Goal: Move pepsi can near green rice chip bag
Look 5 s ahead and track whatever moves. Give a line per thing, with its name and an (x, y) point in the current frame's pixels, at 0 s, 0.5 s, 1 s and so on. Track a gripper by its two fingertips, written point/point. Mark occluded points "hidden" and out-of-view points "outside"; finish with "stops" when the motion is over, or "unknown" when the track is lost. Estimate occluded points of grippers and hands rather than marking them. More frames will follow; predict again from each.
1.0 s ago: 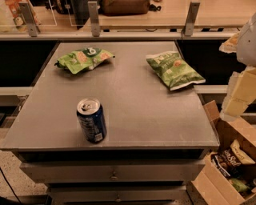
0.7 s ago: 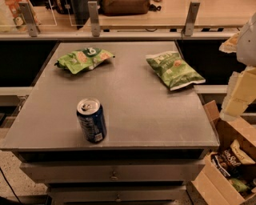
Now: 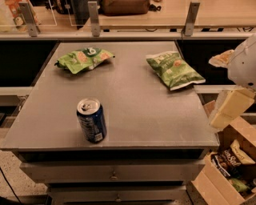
blue pepsi can: (92, 121) (92, 121) (92, 121) (92, 121) (92, 121) (92, 121) (92, 121) (91, 119) (88, 113) (91, 111) (94, 102)
robot gripper with cream fingers: (212, 129)/(210, 62) (189, 133)/(189, 70) (161, 137)/(160, 80) (139, 140)/(135, 85) (128, 143)/(122, 87) (116, 142)/(111, 90) (105, 141)/(100, 92) (95, 137)/(92, 96) (87, 128)/(91, 102) (89, 125)/(94, 100) (92, 116)/(97, 91)

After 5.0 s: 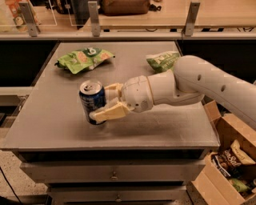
blue pepsi can: (94, 102) (97, 89) (99, 80) (100, 74) (100, 69) (99, 64) (96, 61) (96, 61) (96, 63) stops
robot gripper with cream fingers: (92, 116)/(97, 91) (95, 102)/(100, 79) (97, 92)/(101, 71) (98, 84)/(102, 65) (98, 77)/(102, 61) (96, 73)/(101, 57) (92, 70)/(97, 54) (91, 70)/(96, 55) (91, 71)/(97, 57) (93, 80)/(104, 53) (100, 81)/(113, 51)

